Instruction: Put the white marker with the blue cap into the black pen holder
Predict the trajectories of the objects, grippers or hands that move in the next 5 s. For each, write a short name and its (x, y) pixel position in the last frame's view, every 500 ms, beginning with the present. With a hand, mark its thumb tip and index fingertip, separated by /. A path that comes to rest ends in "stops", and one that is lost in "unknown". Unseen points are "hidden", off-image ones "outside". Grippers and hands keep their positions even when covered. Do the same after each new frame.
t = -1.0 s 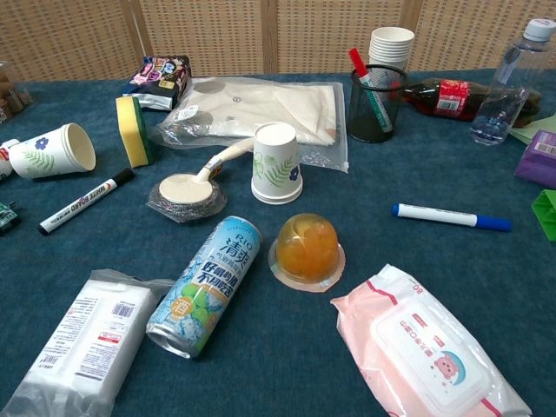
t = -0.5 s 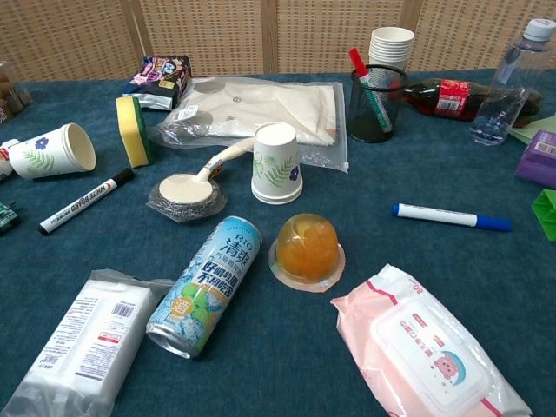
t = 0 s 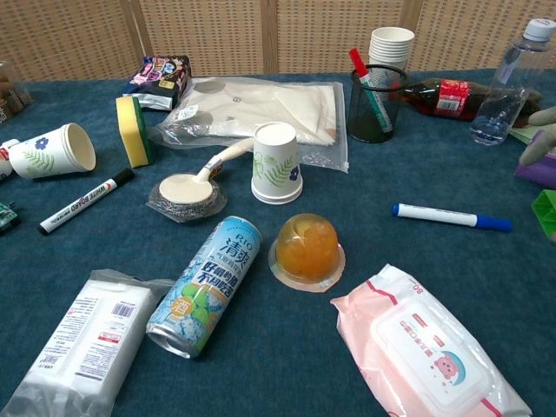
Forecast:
white marker with blue cap: (452, 217) (452, 217) (452, 217) (451, 217) (451, 214) (451, 206) (436, 147) (397, 68) (394, 5) (381, 2) (352, 15)
five-fingered robot hand: (552, 236)/(522, 162) (475, 241)/(460, 190) (462, 239)/(454, 208) (455, 234)/(450, 209) (452, 227)/(449, 207) (450, 218)/(453, 202) (436, 159)/(440, 143) (395, 80)/(401, 63) (386, 10)/(395, 4) (371, 4)/(381, 0) (344, 21)/(355, 15)

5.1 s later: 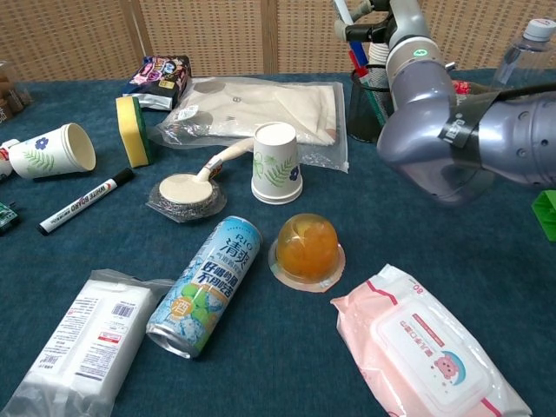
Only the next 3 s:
white marker with blue cap: (346, 17) (358, 26) (375, 66) (387, 87) stops
five-fingered robot hand: (338, 25)/(350, 18) (351, 33)/(361, 26) (371, 25)/(380, 12) (380, 10)/(388, 0) outside outside outside

